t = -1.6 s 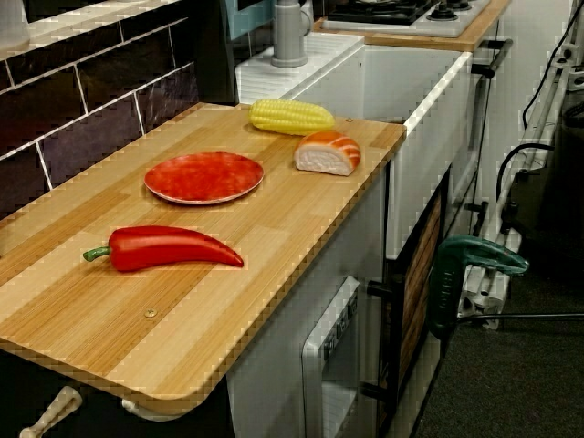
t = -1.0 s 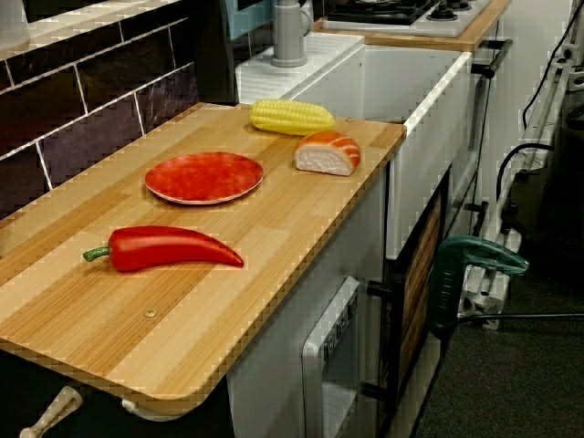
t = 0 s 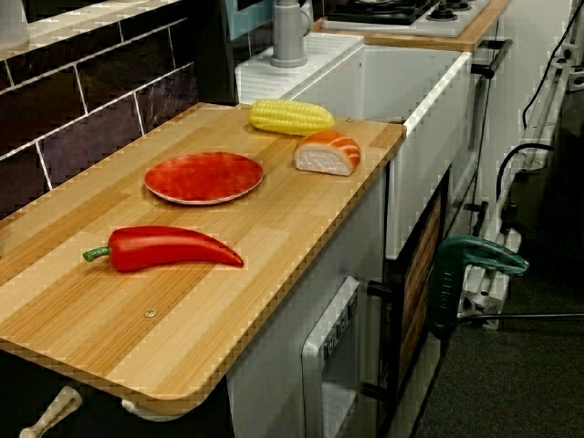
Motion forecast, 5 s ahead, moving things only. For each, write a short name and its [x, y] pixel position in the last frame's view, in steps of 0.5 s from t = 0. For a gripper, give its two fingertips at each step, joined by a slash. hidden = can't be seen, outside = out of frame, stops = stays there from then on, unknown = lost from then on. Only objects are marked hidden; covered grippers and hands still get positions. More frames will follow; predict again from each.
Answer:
black robot gripper: outside outside outside [111, 99]/[151, 73] [92, 97]/[133, 68] [73, 96]/[115, 64] [85, 119]/[124, 81] [100, 154]/[135, 113] [105, 175]/[139, 138] [118, 203]/[145, 165] [131, 231]/[150, 191]

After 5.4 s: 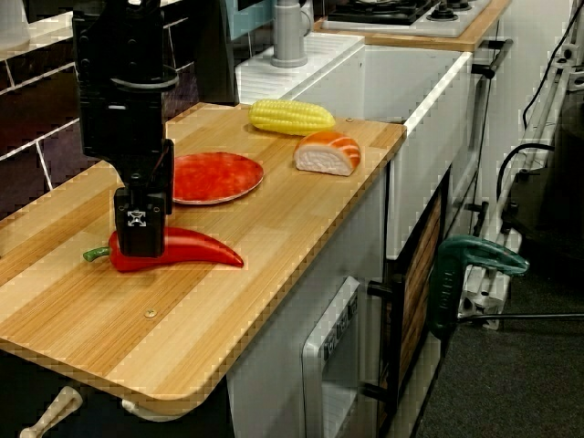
red chili pepper: [163, 248] [163, 248] [163, 248] [161, 249] [158, 227] [154, 200] [157, 169] [170, 134] [182, 99] [207, 54] [219, 40]
black robot gripper: [141, 254]/[155, 213] [143, 261]/[156, 220] [144, 268]/[156, 227] [142, 272]/[153, 237] [137, 251]/[150, 216] [131, 223]/[148, 187] [132, 191]/[153, 157] [143, 152]/[172, 124] [153, 114]/[190, 92] [175, 69]/[216, 47] [189, 54]/[232, 34]

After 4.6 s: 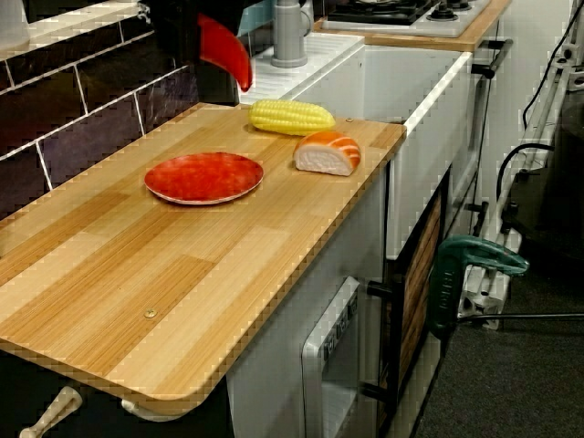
red chili pepper: [212, 46] [220, 39] [229, 32] [227, 43] [229, 65] [232, 78] [237, 85] [241, 92] [239, 106] [229, 124] [222, 129]
black robot gripper: [180, 60]/[221, 38] [191, 53]/[235, 33] [203, 46]/[248, 27] [199, 58]/[249, 41] [204, 79]/[252, 64] [209, 91]/[255, 78] [214, 97]/[258, 86] [220, 103]/[261, 95] [220, 112]/[259, 104] [213, 122]/[252, 113] [203, 122]/[254, 109]

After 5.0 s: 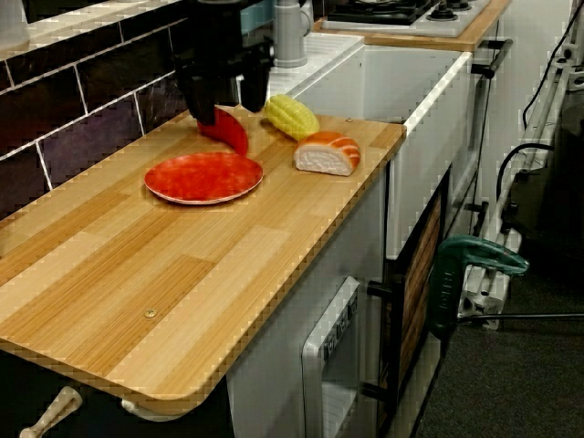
salmon sushi piece: [328, 153] [328, 153] [328, 153] [328, 153] [328, 153] [328, 153] [324, 148] [313, 135] [303, 121] [271, 95] [234, 99]
black robot gripper: [203, 122]/[254, 109] [233, 116]/[278, 101] [262, 110]/[303, 92] [292, 103]/[328, 84] [307, 122]/[340, 102] [318, 146]/[349, 126] [321, 157]/[350, 136] [310, 150]/[338, 126] [299, 142]/[325, 116] [265, 119]/[294, 91] [226, 122]/[257, 96]

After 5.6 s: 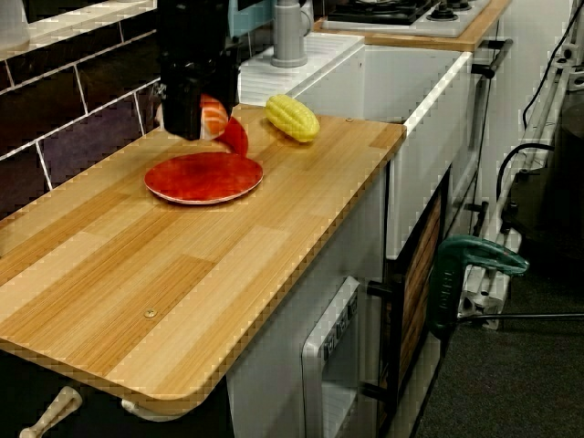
salmon sushi piece: [193, 117] [193, 131] [194, 146] [199, 154] [204, 163] [209, 171] stops
black robot gripper: [182, 137]/[216, 113] [182, 151]/[217, 126] [182, 165]/[217, 140] [174, 163]/[210, 138] [167, 161]/[203, 136] [159, 158]/[196, 135] [147, 174]/[184, 145] [133, 195]/[172, 159] [131, 209]/[171, 173] [150, 205]/[190, 177] [180, 175]/[222, 149]

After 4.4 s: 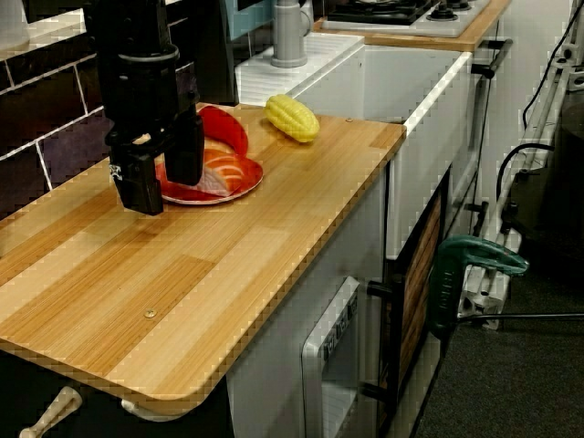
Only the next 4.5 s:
yellow corn cob: [292, 119] [292, 119] [292, 119] [292, 119] [292, 119] [292, 118] [293, 118] [291, 114] [278, 98] [265, 81]
black robot gripper: [144, 212]/[183, 183] [174, 181]/[215, 155] [204, 150]/[247, 127] [232, 122]/[277, 103] [251, 109]/[299, 96] [264, 109]/[312, 99] [275, 119]/[320, 109] [281, 124]/[324, 114] [270, 114]/[310, 100] [259, 104]/[296, 87]

